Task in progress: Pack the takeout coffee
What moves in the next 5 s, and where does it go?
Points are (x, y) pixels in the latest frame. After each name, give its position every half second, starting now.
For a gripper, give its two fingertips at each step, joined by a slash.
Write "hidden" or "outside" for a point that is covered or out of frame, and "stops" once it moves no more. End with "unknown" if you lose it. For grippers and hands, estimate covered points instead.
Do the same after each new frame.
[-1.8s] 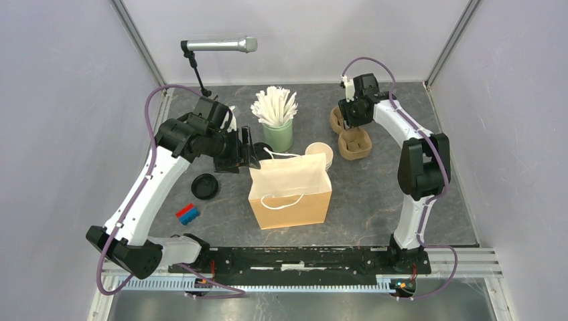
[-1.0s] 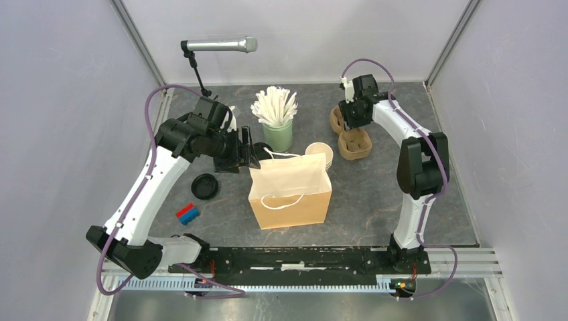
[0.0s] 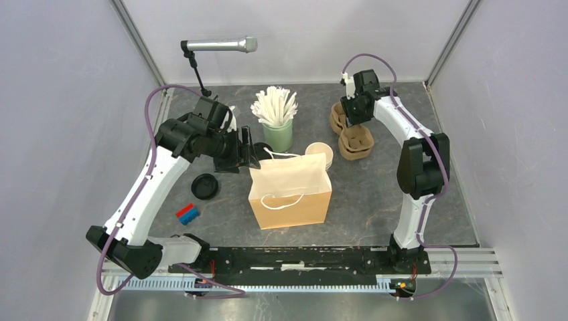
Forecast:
brown paper bag: (290, 192) (290, 192) (290, 192) (290, 192) (290, 192) (292, 192) (296, 192) (296, 192) (297, 191) (300, 191) (303, 195)
brown pulp cup carrier: (351, 127) (356, 110) (337, 98) (312, 117) (288, 153) (283, 165) (286, 166) (285, 156) (291, 167) (295, 175) (300, 182)
robot's left gripper: (240, 171)/(259, 167) (238, 170)/(257, 166) (236, 170)/(255, 166) (238, 171)/(257, 165) (241, 178)/(258, 171) (249, 178)/(254, 176) (256, 176)/(256, 176) (256, 176)/(256, 176) (256, 176)/(256, 176) (260, 175)/(260, 175) (263, 177)/(263, 177)
robot's right gripper: (348, 125)/(355, 123) (351, 115)/(358, 113) (334, 93)/(342, 88) (313, 120)/(318, 111) (289, 159)/(291, 148) (281, 170)/(283, 159) (286, 172)/(288, 162) (283, 160)/(285, 149) (292, 174)/(293, 164) (293, 181)/(294, 170) (299, 184)/(300, 174)

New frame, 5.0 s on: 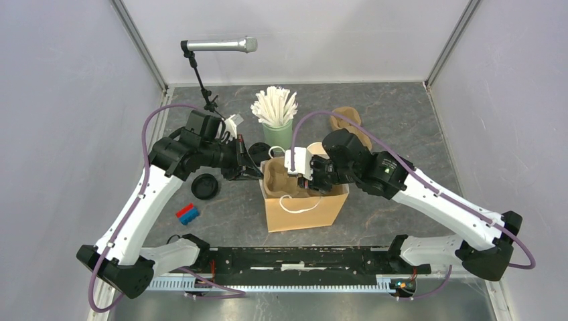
brown pulp cup carrier: (300, 183) (303, 187) (304, 193) (306, 201) (303, 205) stops
robot's right gripper: (300, 184)/(300, 175) (299, 193)/(299, 183) (303, 196)/(303, 186) (306, 204)/(305, 194) (308, 206)/(307, 190) (303, 193)/(305, 171) (296, 173)/(301, 153) (293, 152)/(296, 146) (296, 147)/(297, 145) (297, 153)/(298, 152) (298, 143)/(302, 142)

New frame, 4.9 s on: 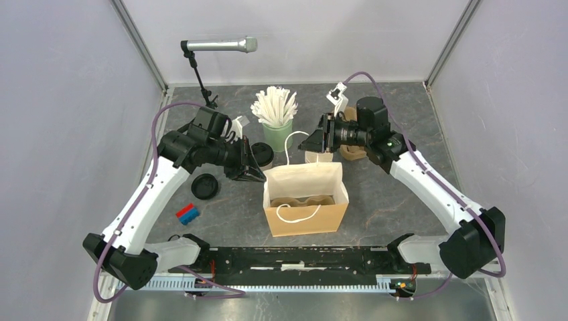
brown paper bag: (306, 200) (307, 199) (307, 199) (307, 196) (302, 194) (302, 194) (300, 194) (272, 209) (253, 199) (252, 192) (243, 200)
brown pulp cup carrier: (303, 207) (304, 207) (304, 207) (306, 206) (302, 203) (302, 203) (300, 205) (274, 216) (260, 204) (254, 199) (248, 206)
robot's left gripper: (263, 179)/(264, 179) (263, 179)/(264, 179) (262, 180)/(264, 179) (251, 167)/(260, 165) (249, 167)/(263, 163) (254, 172)/(269, 168) (263, 180)/(263, 180) (234, 198)/(234, 198) (211, 189)/(211, 189) (211, 192)/(216, 191) (176, 166)/(201, 158)
robot's right gripper: (299, 147)/(303, 146) (297, 136)/(298, 135) (301, 152)/(304, 152) (306, 125)/(317, 123) (328, 138)/(343, 130) (335, 130)/(355, 122) (337, 126)/(357, 117) (327, 130)/(346, 119) (295, 145)/(311, 129) (274, 155)/(286, 140) (277, 171)/(288, 156)

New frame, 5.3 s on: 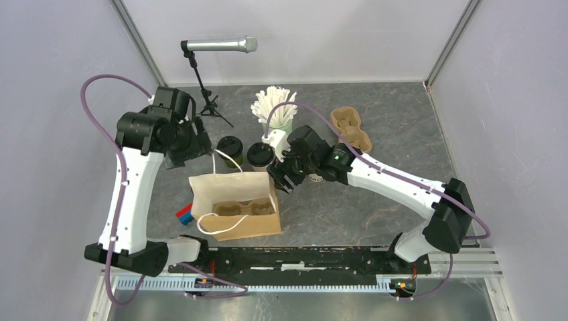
robot's left gripper: (184, 163)/(209, 153) (194, 157)/(216, 146) (183, 161)/(206, 150) stops
robot's right gripper: (276, 185)/(286, 169) (272, 153)/(284, 138) (252, 149)/(265, 133) (253, 154)/(266, 138) (252, 157)/(263, 140) (252, 159)/(264, 139) (253, 161)/(265, 141) (249, 164)/(259, 143) (250, 165)/(260, 143) (252, 164)/(260, 147) (271, 171)/(279, 156)

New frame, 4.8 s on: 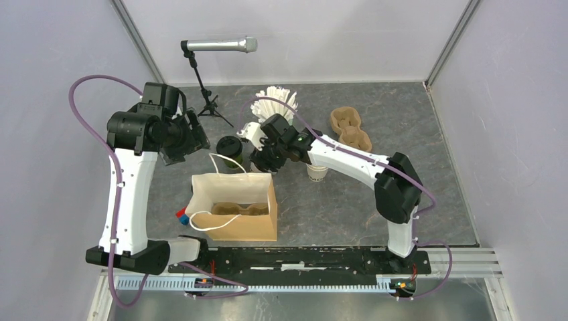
white coffee cup with black lid: (264, 163) (268, 162) (269, 162) (270, 163) (271, 163) (273, 164) (273, 162) (280, 148) (294, 156) (308, 166) (310, 167)
robot's left gripper: (184, 158)/(207, 147) (184, 158)/(207, 147) (186, 159)/(209, 148) (190, 163)/(212, 152) (190, 159)/(213, 148) (191, 159)/(212, 148) (186, 153)/(208, 142) (191, 134)/(210, 124) (230, 125)/(245, 131) (279, 147)/(284, 180) (297, 151)/(295, 184)
robot's right gripper: (266, 169)/(273, 153) (273, 164)/(280, 150) (269, 165)/(275, 141) (272, 169)/(274, 146) (274, 171)/(275, 152) (277, 173)/(280, 152) (276, 169)/(282, 152) (282, 153)/(293, 139) (299, 162)/(313, 153) (308, 165)/(321, 161) (307, 166)/(320, 163)

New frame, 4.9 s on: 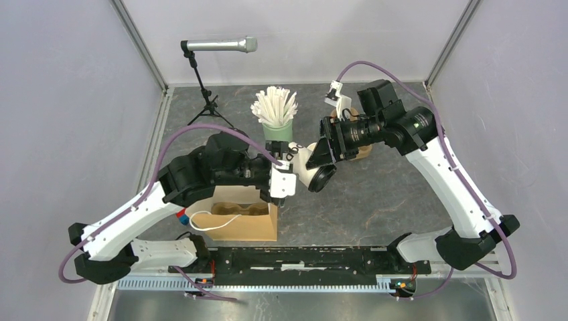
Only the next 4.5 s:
white coffee cup with black lid: (310, 167) (309, 167) (311, 166) (315, 164) (301, 135) (303, 142) (303, 145) stops
robot's left gripper: (297, 154)/(295, 187) (301, 149)/(296, 181) (303, 151)/(299, 179) (305, 147)/(305, 175) (288, 126)/(297, 152) (289, 131)/(296, 158) (288, 134)/(294, 161) stops
robot's right gripper: (307, 165)/(320, 162) (306, 166)/(318, 163) (303, 161)/(316, 158) (311, 139)/(330, 133) (336, 127)/(358, 104) (321, 148)/(332, 115) (318, 158)/(325, 126) (319, 161)/(324, 128) (318, 162)/(322, 129) (316, 165)/(320, 132)

